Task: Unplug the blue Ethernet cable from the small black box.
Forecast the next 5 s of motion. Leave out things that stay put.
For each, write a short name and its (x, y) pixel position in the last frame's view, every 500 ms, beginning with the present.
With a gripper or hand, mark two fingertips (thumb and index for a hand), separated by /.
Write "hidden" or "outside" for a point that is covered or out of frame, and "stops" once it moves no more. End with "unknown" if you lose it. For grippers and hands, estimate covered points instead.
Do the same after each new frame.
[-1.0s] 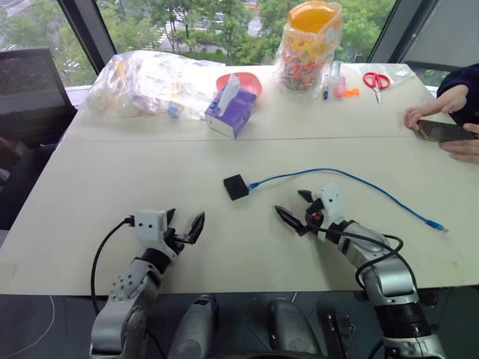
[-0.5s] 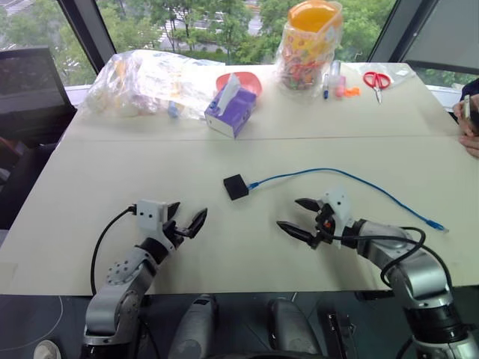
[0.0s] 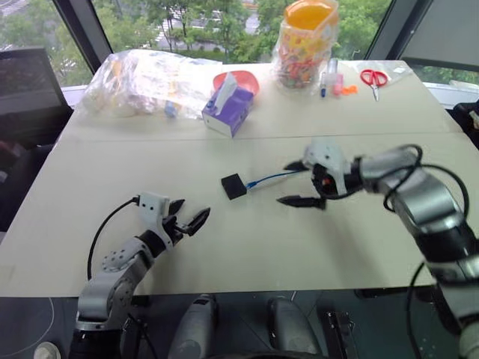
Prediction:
small black box: (234, 186) (231, 186) (226, 187) (220, 175) (215, 149) (212, 141) (211, 151) (209, 161) (207, 173) (207, 181) (208, 179)
blue Ethernet cable: (348, 175) (346, 174) (338, 170) (330, 170) (322, 171) (317, 172) (315, 173) (315, 176) (317, 178) stops
black smartphone: (475, 121) (469, 123) (463, 120) stops
left gripper: (185, 200)/(210, 208) (179, 202)/(205, 210) (170, 201)/(198, 210) (175, 184)/(200, 192) (193, 157)/(212, 164) (204, 147)/(219, 153) (212, 149)/(219, 154) (212, 157)/(217, 164) (211, 169)/(215, 178) (211, 177)/(213, 187) (212, 175)/(214, 185)
right gripper: (283, 168)/(276, 200) (264, 174)/(262, 195) (253, 183)/(254, 190) (248, 171)/(248, 175) (244, 149)/(243, 153) (239, 139)/(239, 144) (236, 145)/(236, 151) (233, 157)/(233, 166) (230, 171)/(230, 188) (227, 181)/(227, 194) (225, 180)/(224, 194)
hand on the left: outside (467, 118)/(464, 126) (460, 111)/(461, 129) (459, 110)/(460, 129) (459, 111)/(461, 130) stops

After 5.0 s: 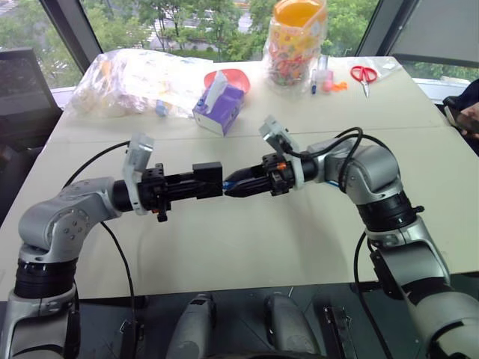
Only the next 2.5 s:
small black box: (208, 179) (210, 181) (192, 197) (210, 160) (222, 167) (222, 171)
blue Ethernet cable: (320, 180) (320, 181) (350, 163) (352, 158) stops
left gripper: (212, 175)/(214, 185) (213, 177)/(216, 187) (197, 191)/(198, 203) (210, 158)/(216, 165) (221, 165)/(227, 172) (211, 167)/(232, 183)
right gripper: (225, 180)/(224, 194) (226, 184)/(225, 190) (268, 162)/(268, 166) (290, 133)/(272, 149) (287, 172)/(272, 188) (287, 185)/(272, 203)

